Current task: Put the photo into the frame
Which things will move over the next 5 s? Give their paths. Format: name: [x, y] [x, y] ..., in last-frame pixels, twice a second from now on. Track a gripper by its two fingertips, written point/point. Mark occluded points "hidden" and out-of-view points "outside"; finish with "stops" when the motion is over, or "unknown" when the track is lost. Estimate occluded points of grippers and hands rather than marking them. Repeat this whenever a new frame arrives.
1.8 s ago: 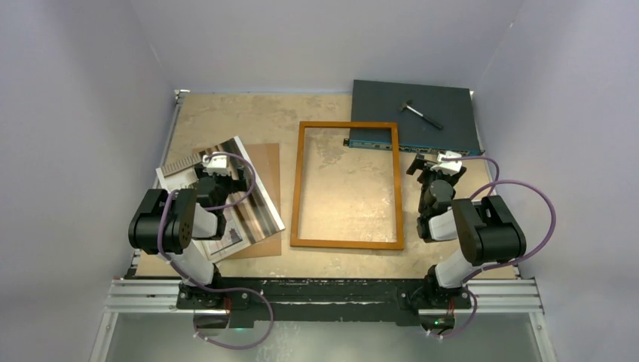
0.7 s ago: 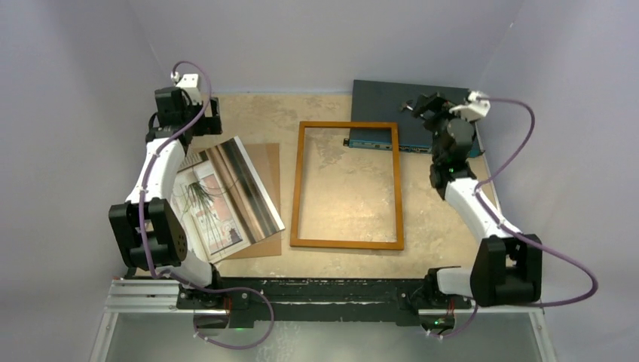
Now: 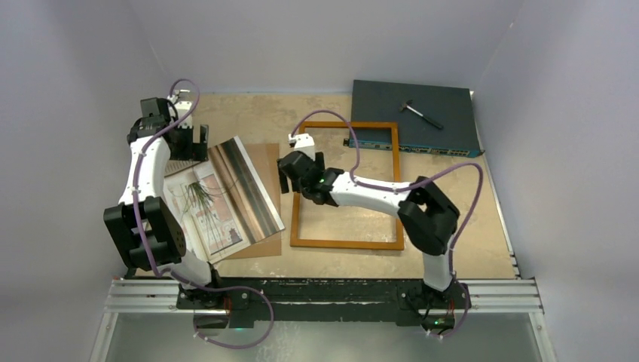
wooden picture frame: [347, 185] [347, 185] [335, 160] [323, 134] [309, 115] [281, 123] [262, 130] [262, 137] [269, 146] [281, 154] [291, 163]
robot's left gripper: [177, 157]/[206, 158] [180, 160]/[208, 161] [181, 159]/[210, 160] [194, 159]/[220, 159] [238, 154]/[259, 154] [255, 157]/[272, 154] [257, 159]/[272, 155] [260, 159]/[264, 157] [239, 165]/[243, 164] [239, 174]/[243, 172] [248, 177]/[252, 176]
robot's right gripper: [288, 179]/[313, 174] [289, 182]/[309, 178] [294, 178]/[297, 178] [271, 134]/[276, 134] [269, 106]/[272, 107] [258, 115]/[259, 117] [260, 105]/[259, 108] [262, 114]/[261, 116] [293, 113]/[297, 119] [310, 121]/[316, 124] [334, 135]/[338, 137]

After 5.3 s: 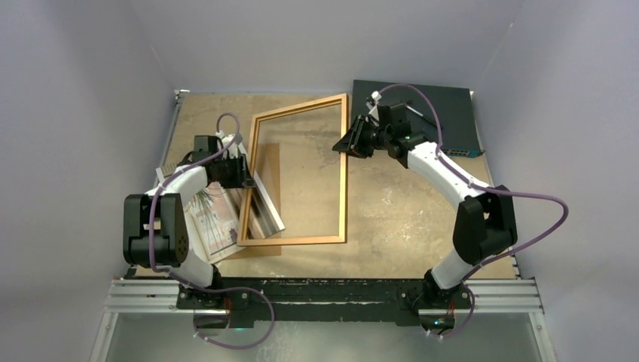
wooden picture frame: [296, 172] [298, 181] [297, 184] [295, 184] [290, 186] [286, 189] [286, 189] [286, 189] [283, 188] [290, 178] [315, 162]
robot's left gripper: [246, 184]/[254, 184] [240, 188]/[250, 188] [209, 177]/[219, 177] [193, 183]/[204, 184] [184, 181]/[195, 182] [170, 193]/[180, 194] [171, 212]/[181, 213] stops
robot's right gripper: [336, 148]/[340, 150] [336, 156]/[341, 158] [337, 165]/[342, 167] [333, 161]/[348, 166] [328, 161]/[338, 162] [327, 162]/[339, 163] [257, 194]/[274, 188] [319, 172]/[338, 170] [325, 179]/[338, 177] [335, 166]/[336, 166] [372, 159]/[373, 159]

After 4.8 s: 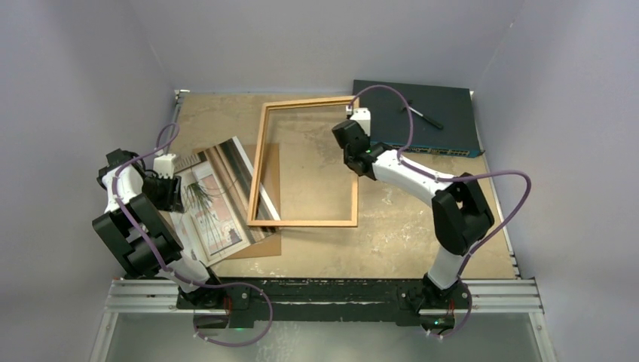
wooden picture frame: [307, 161] [333, 163] [339, 164] [339, 164] [346, 166] [351, 169] stops
robot's left gripper: [173, 209]/[183, 210] [174, 209]/[183, 210] [174, 208]/[183, 209] [174, 210]/[183, 212] [173, 212]/[182, 213] [172, 212]/[182, 214] [158, 207]/[168, 209] [147, 216]/[156, 218] [148, 215]/[157, 216] [151, 213]/[161, 214] [137, 205]/[147, 206]
robot's right gripper: [357, 153]/[358, 153] [384, 159]/[385, 159] [381, 151]/[402, 153] [276, 155]/[299, 152] [291, 170]/[309, 166] [287, 166]/[310, 162] [259, 187]/[283, 182] [256, 196]/[279, 191] [248, 200]/[271, 198] [267, 179]/[289, 180] [250, 158]/[271, 156]

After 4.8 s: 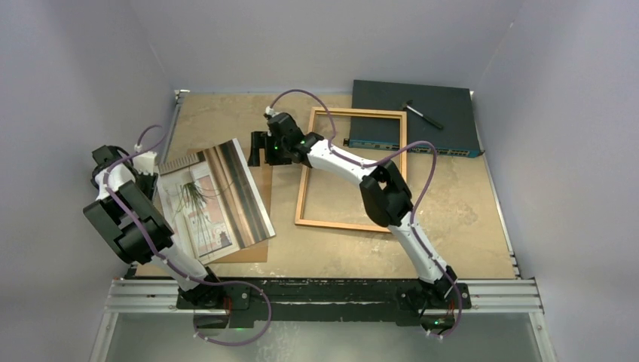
printed photo: [213, 203] [213, 203] [213, 203] [213, 203] [213, 203] [212, 205] [211, 210] [209, 214] [209, 212] [206, 213] [206, 217]
brown backing board: [225, 203] [225, 203] [225, 203] [225, 203] [224, 203] [222, 206] [217, 212] [215, 216] stops
robot's left gripper: [141, 205]/[150, 206] [140, 213]/[149, 214] [144, 211]/[153, 212] [153, 206]/[162, 208] stops
robot's right gripper: [251, 163]/[272, 162] [257, 151]/[278, 149] [252, 146]/[272, 143] [249, 149]/[267, 145] [244, 149]/[260, 146] [241, 152]/[254, 149] [239, 156]/[250, 154] [238, 162]/[248, 160] [233, 162]/[243, 157] [229, 176]/[236, 172] [234, 191]/[240, 191]

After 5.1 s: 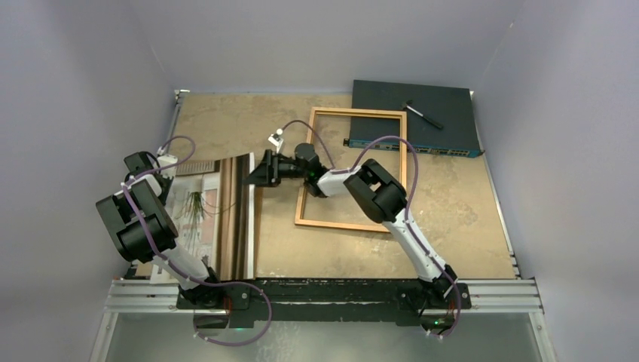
printed photo: [206, 218] [206, 214] [205, 218] [209, 218] [217, 215] [214, 215] [211, 214] [216, 216] [225, 218] stops
brown backing board: [211, 217] [211, 217] [210, 217] [214, 217] [222, 216] [222, 216] [224, 217] [225, 217] stops
clear glazing sheet: hidden hidden hidden hidden hidden hidden [238, 184] [266, 152] [298, 120] [320, 105] [362, 87]
robot's left gripper: [153, 202]/[161, 204] [161, 201]/[169, 204] [164, 202]/[170, 204] [165, 202]/[171, 204] [164, 207]/[171, 209] [165, 208]/[173, 209] [166, 206]/[174, 208] [171, 203]/[178, 205] [175, 200]/[182, 202] [218, 181]/[226, 187] [278, 209]/[282, 217]
robot's right gripper: [243, 182]/[249, 184] [245, 171]/[247, 173] [240, 181]/[244, 184] [230, 191]/[234, 194] [244, 182]/[246, 185] [250, 173]/[252, 174] [264, 165]/[265, 165] [293, 133]/[293, 133] [320, 91]/[320, 91] [339, 82]/[339, 82] [379, 64]/[379, 64]

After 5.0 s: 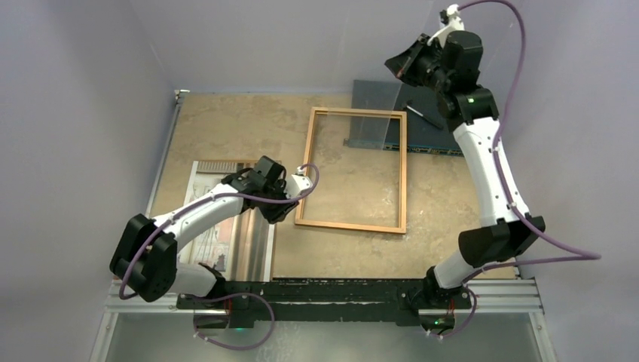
wooden picture frame: [353, 169] [353, 169] [353, 169] [353, 169] [352, 170] [342, 175] [333, 181] [322, 185] [310, 186] [300, 188] [297, 190]
printed photo: [229, 220] [228, 220] [218, 219] [209, 218] [201, 217] stops
brown backing board: [230, 218] [230, 218] [219, 217] [209, 216] [201, 215] stops
clear glazing sheet: [365, 86] [386, 84] [394, 84] [401, 84] [407, 84] [404, 87] [401, 90] [399, 92] stops
robot's left gripper: [279, 211]/[283, 218] [276, 210]/[279, 218] [258, 202]/[260, 210] [286, 155]/[295, 165] [297, 169]/[308, 174] [302, 167]/[312, 171] [296, 162]/[301, 163] [269, 178]/[274, 178] [254, 183]/[259, 183] [249, 189]/[254, 188] [246, 190]/[251, 189]
robot's right gripper: [389, 61]/[389, 61] [408, 68]/[408, 68] [405, 73]/[405, 73] [413, 72]/[413, 72] [419, 74]/[419, 74] [416, 80]/[416, 80] [413, 85]/[413, 85] [408, 86]/[408, 86] stops

